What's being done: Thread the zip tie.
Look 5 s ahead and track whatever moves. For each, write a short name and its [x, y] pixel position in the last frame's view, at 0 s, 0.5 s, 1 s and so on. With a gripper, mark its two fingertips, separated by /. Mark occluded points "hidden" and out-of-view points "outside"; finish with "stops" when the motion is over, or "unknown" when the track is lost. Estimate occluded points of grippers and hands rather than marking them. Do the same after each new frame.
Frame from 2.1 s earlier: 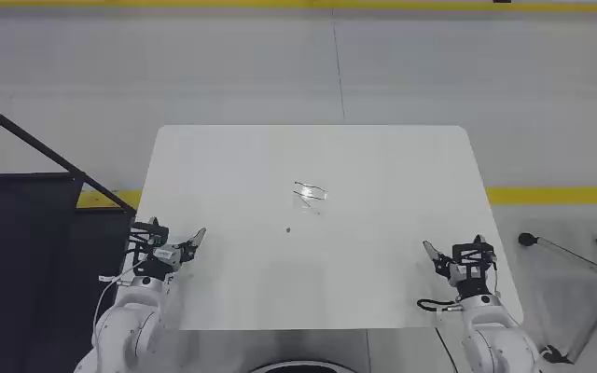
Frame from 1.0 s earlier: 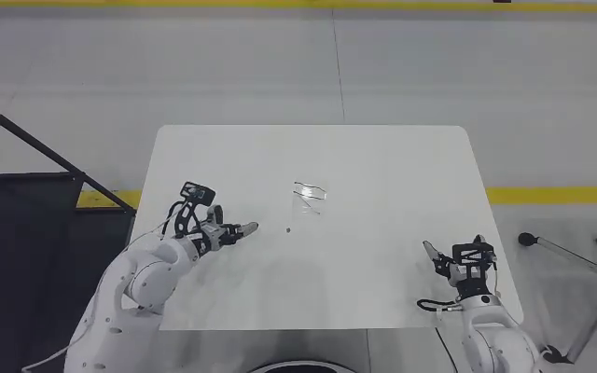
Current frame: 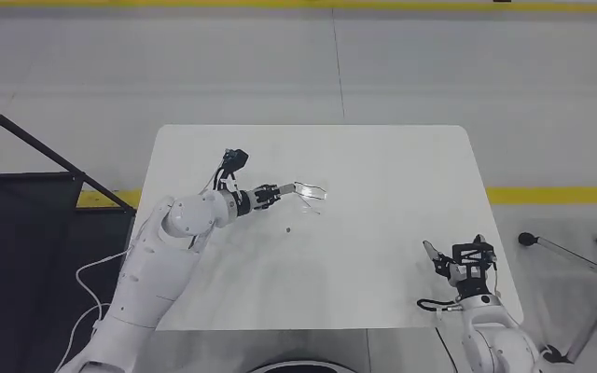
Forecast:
robot's left gripper: [263, 197]/[296, 186] [263, 197]/[294, 183] [276, 186]/[298, 172] [289, 181]/[302, 175] [293, 179]/[302, 175] [294, 178]/[301, 174] [295, 179]/[302, 176] [297, 181]/[302, 179] [301, 180]/[301, 180] [299, 180]/[299, 179] [291, 184]/[291, 184]
robot's right gripper: [421, 243]/[481, 238] [422, 243]/[481, 238] [422, 243]/[481, 238] [421, 243]/[481, 238] [422, 243]/[481, 238] [422, 243]/[481, 238] [422, 243]/[481, 238] [422, 243]/[481, 238] [422, 243]/[481, 238] [421, 243]/[479, 237] [395, 249]/[452, 232]

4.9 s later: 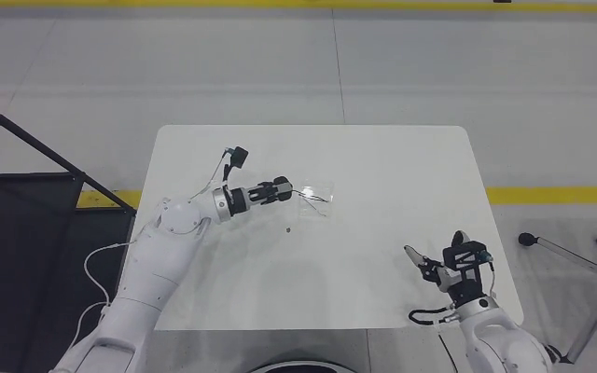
black zip tie: [309, 195] [305, 191] [318, 200] [328, 213] [330, 216] [331, 219] [333, 223] [333, 223] [335, 220] [339, 212] [342, 206]
robot's left gripper: [292, 184]/[292, 184] [287, 181]/[288, 181] [300, 190]/[300, 190] [311, 200]/[311, 200] [315, 204]/[315, 204] [316, 207]/[316, 207] [316, 209]/[316, 209] [316, 209]/[316, 209] [316, 208]/[316, 208] [307, 198]/[312, 200] [309, 202]/[317, 205]
robot's right gripper: [403, 249]/[460, 233] [387, 244]/[445, 228] [356, 250]/[405, 226] [330, 243]/[358, 224] [330, 242]/[350, 227] [336, 225]/[342, 224] [338, 221]/[341, 222] [339, 222]/[339, 222] [341, 221]/[341, 221] [350, 208]/[350, 208] [350, 207]/[350, 207]

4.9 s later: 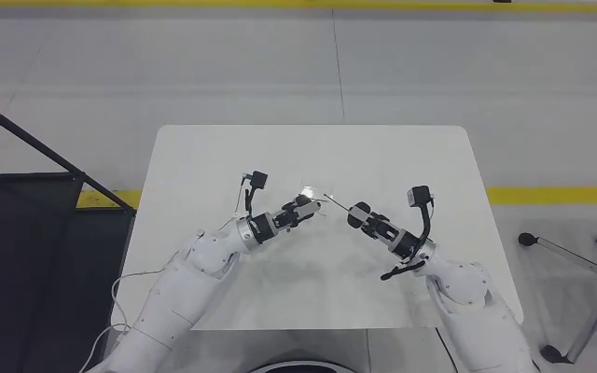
black zip tie: [341, 206] [343, 203] [344, 200] [341, 202] [339, 202] [337, 203] [336, 203] [334, 203] [303, 184] [289, 180] [272, 177]
robot's left gripper: [310, 202]/[317, 205] [314, 201]/[322, 203] [332, 199]/[336, 200] [335, 196]/[336, 196] [337, 195]/[338, 196] [336, 194]/[337, 194] [337, 198]/[337, 198] [335, 197]/[335, 197] [301, 171]/[301, 171] [280, 172]/[281, 172] [271, 167]/[272, 167]
robot's right gripper: [350, 207]/[350, 207] [352, 203]/[352, 203] [350, 202]/[350, 202] [348, 202]/[348, 202] [346, 203]/[346, 203] [345, 204]/[345, 204] [343, 205]/[343, 205] [344, 205]/[344, 206] [348, 192]/[362, 197] [335, 193]/[366, 194] [303, 206]/[348, 191]

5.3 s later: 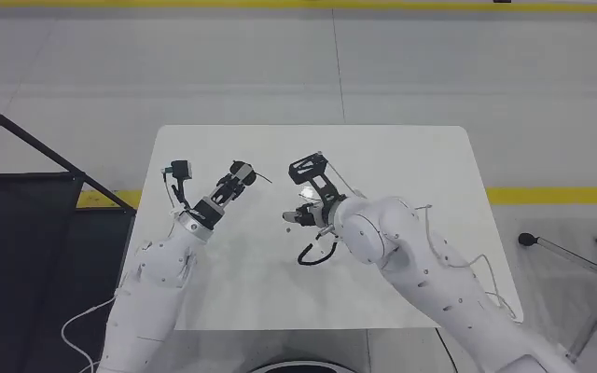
black zip tie: [253, 172] [250, 172] [240, 169] stops
robot's left gripper: [250, 164]/[250, 164] [248, 165]/[248, 164] [237, 162]/[237, 162] stops
robot's right gripper: [282, 217]/[331, 192] [280, 216]/[328, 191] [284, 207]/[321, 186] [289, 197]/[311, 186] [291, 193]/[305, 186] [293, 193]/[305, 187] [298, 192]/[301, 190] [300, 190]/[301, 190] [302, 194]/[302, 193] [301, 194]/[304, 193] [307, 184]/[308, 184]

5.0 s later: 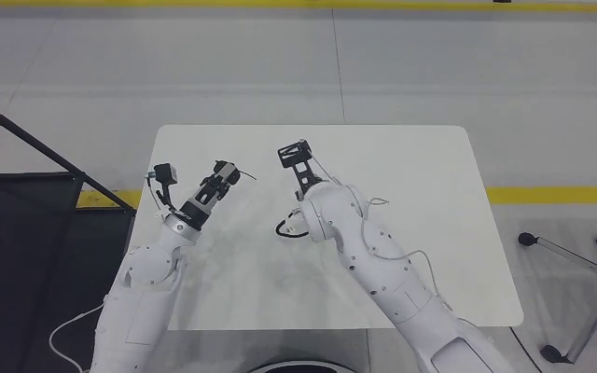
black zip tie: [237, 170] [277, 190] [293, 201] [299, 214] [304, 223] stops
black zip tie: hidden hidden hidden [318, 230] [316, 234] [308, 244] [307, 246] [309, 241] [307, 238] stops
robot's left gripper: [233, 163]/[233, 163] [284, 183]/[284, 183] [295, 192]/[295, 192] [305, 205]/[305, 205] [310, 220]/[310, 220] stops
robot's right gripper: [307, 184]/[308, 184] [316, 202]/[317, 202] [314, 224]/[315, 224] [313, 221]/[313, 221] [315, 232]/[315, 231] [299, 248]/[299, 248] [306, 246]/[306, 245] [304, 239]/[304, 239] stops

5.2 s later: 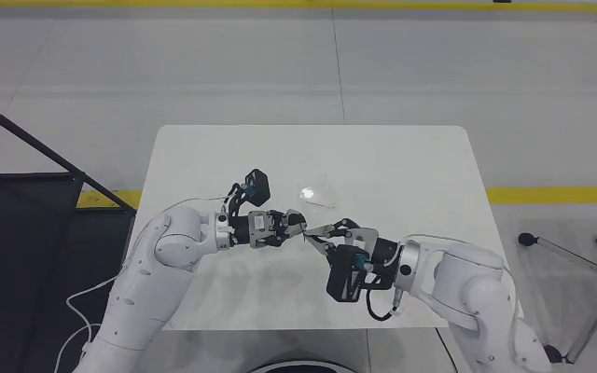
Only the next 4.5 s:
black zip tie: [306, 234] [309, 222] [312, 212] [312, 205] [310, 206] [310, 206] [305, 208] [302, 212] stops
robot's left gripper: [308, 223]/[308, 224] [308, 223]/[308, 224] [308, 223]/[308, 224] [308, 223]/[308, 224] [308, 223]/[308, 224] [310, 223]/[310, 223] [308, 213]/[308, 214] [306, 208]/[306, 209] stops
robot's right gripper: [303, 233]/[303, 233] [307, 221]/[307, 220] [313, 207]/[313, 207] [312, 201]/[313, 200] [309, 204]/[309, 203] [310, 202]/[311, 202] [300, 214]/[300, 213] [288, 233]/[288, 232] [285, 237]/[285, 236] [299, 214]/[299, 213]

